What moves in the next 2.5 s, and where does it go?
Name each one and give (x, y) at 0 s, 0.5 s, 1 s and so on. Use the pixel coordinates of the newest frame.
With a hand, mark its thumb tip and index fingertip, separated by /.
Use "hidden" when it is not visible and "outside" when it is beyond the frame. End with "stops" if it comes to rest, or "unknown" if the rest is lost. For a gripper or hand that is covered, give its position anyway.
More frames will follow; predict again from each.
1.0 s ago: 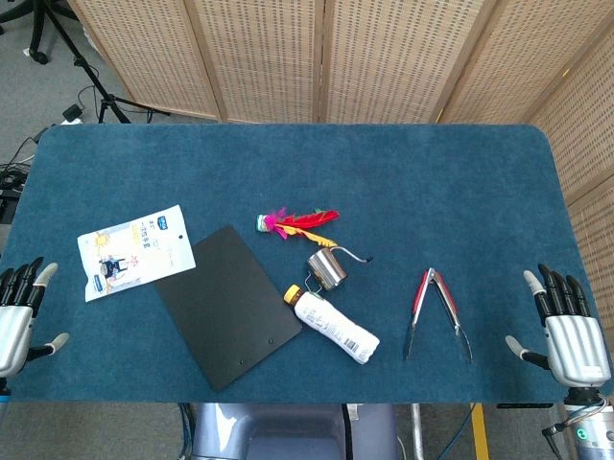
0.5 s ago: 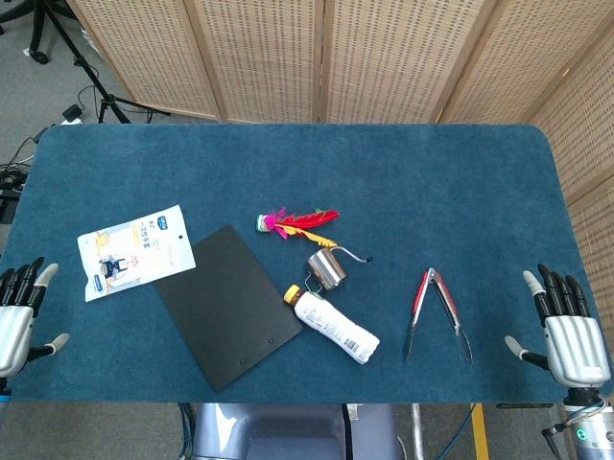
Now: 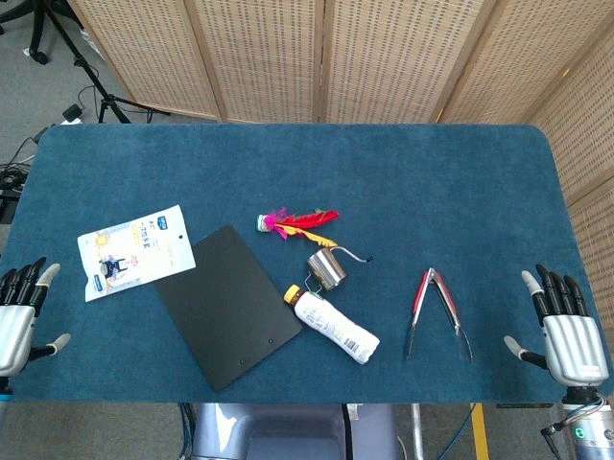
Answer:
left robot hand: (69, 335)/(59, 265) (68, 333)/(56, 264) (79, 313)/(69, 254) (87, 293)/(99, 255) (91, 283)/(110, 255) (87, 286)/(105, 262)

